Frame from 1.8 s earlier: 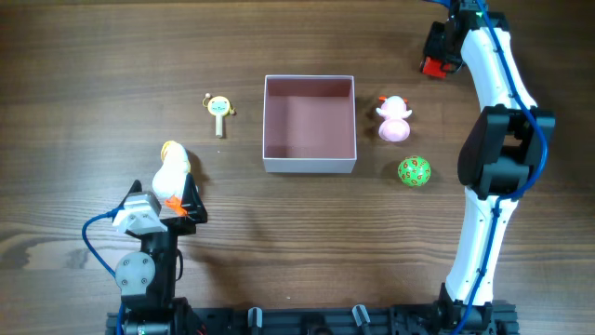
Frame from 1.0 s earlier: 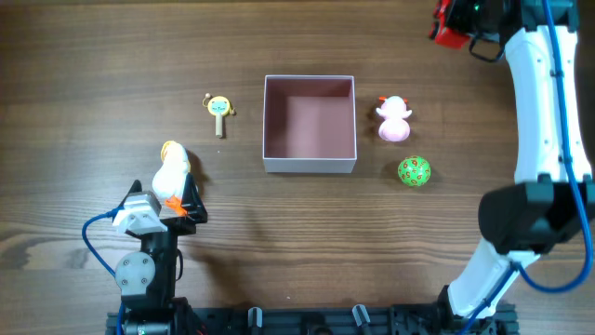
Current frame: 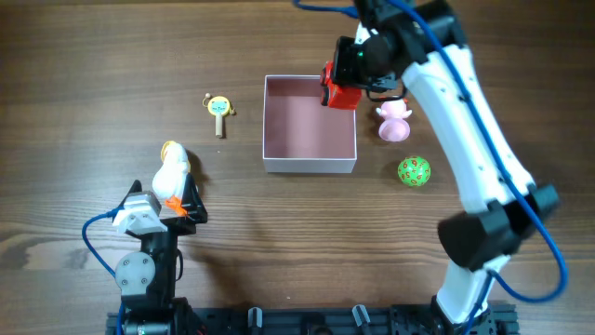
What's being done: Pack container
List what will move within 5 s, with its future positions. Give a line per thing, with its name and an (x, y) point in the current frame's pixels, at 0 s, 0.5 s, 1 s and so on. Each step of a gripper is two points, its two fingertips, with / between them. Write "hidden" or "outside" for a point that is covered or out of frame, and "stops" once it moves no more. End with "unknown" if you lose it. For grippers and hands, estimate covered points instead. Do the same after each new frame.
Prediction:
red toy truck: (343, 85) (339, 94) (337, 97) (337, 97) (337, 98) (328, 110) (321, 117) stops
robot's right gripper: (333, 75)/(354, 79) (328, 87)/(347, 91) (328, 97)/(347, 100) (326, 91)/(345, 94) (330, 90)/(348, 92) (328, 89)/(349, 90) (327, 88)/(351, 90) (312, 92)/(320, 92) (307, 95)/(307, 95) (296, 107)/(297, 107) (302, 111)/(302, 111)

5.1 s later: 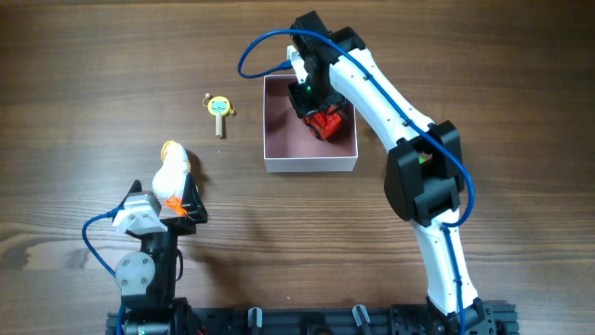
red toy truck: (322, 118) (325, 115) (331, 115) (335, 114) (336, 112) (337, 112) (342, 115) stops
robot's right gripper: (304, 111)/(304, 111) (310, 105)/(310, 105) (318, 105)/(319, 105) (321, 102)/(321, 102) (320, 99)/(320, 99) (323, 100)/(323, 100) (334, 102)/(334, 102) (335, 102)/(335, 102) (335, 103)/(335, 103) (338, 72)/(371, 76) (370, 76)/(405, 79)

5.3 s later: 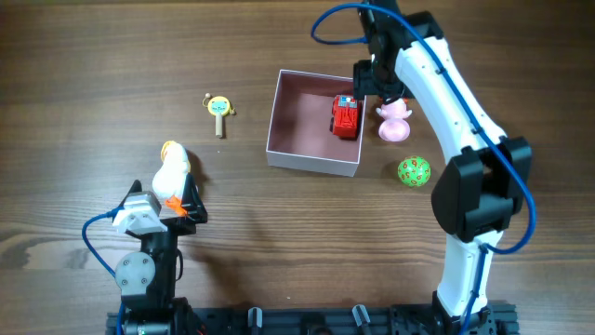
robot's right gripper: (363, 95)/(395, 93) (361, 100)/(377, 100) (366, 94)/(366, 94) (363, 92)/(364, 92) stops

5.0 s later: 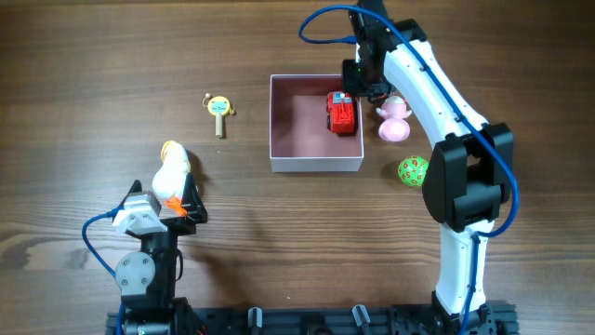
robot's right gripper: (353, 90)/(362, 90) (334, 85)/(375, 86) (390, 52)/(436, 63) (392, 97)/(436, 105) (382, 124)/(424, 129) (377, 120)/(418, 126) (375, 116)/(415, 121) stops

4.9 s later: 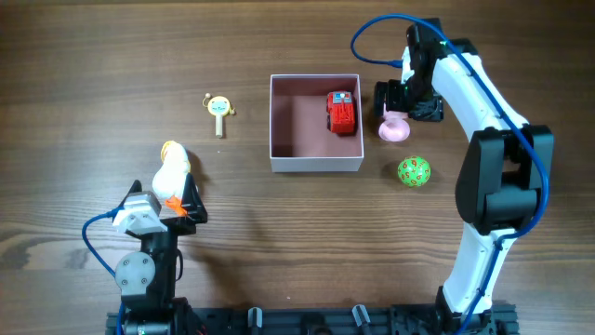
pink animal figurine: (394, 119) (394, 119) (394, 119) (394, 119) (396, 119) (400, 105) (399, 82) (333, 83) (298, 92) (296, 101) (290, 115)
robot's right gripper: (376, 113)/(416, 118) (378, 115)/(418, 120) (377, 116)/(417, 119) (377, 119)/(416, 123) (384, 120)/(408, 122) (393, 121)/(400, 122) (399, 78)/(404, 78) (316, 84)/(320, 84) (298, 89)/(304, 89) (293, 105)/(298, 106) (284, 118)/(290, 119)

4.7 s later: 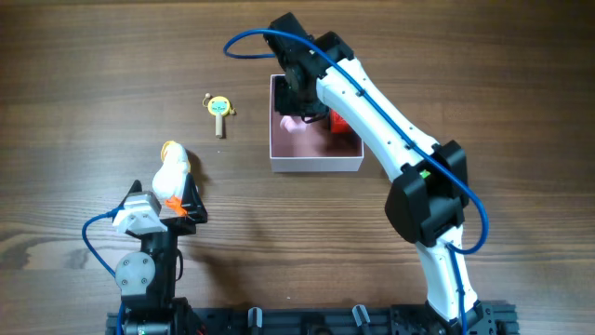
pink animal figurine: (294, 107) (287, 121) (288, 130) stops
robot's right gripper: (290, 110)/(296, 110) (282, 120)/(289, 120) (275, 123)/(296, 123) (271, 123)/(302, 123) (293, 93)/(327, 96) (401, 61)/(456, 74) (406, 112)/(458, 125) (388, 168)/(434, 181) (395, 161)/(439, 174) (397, 166)/(440, 179) (392, 160)/(433, 174)

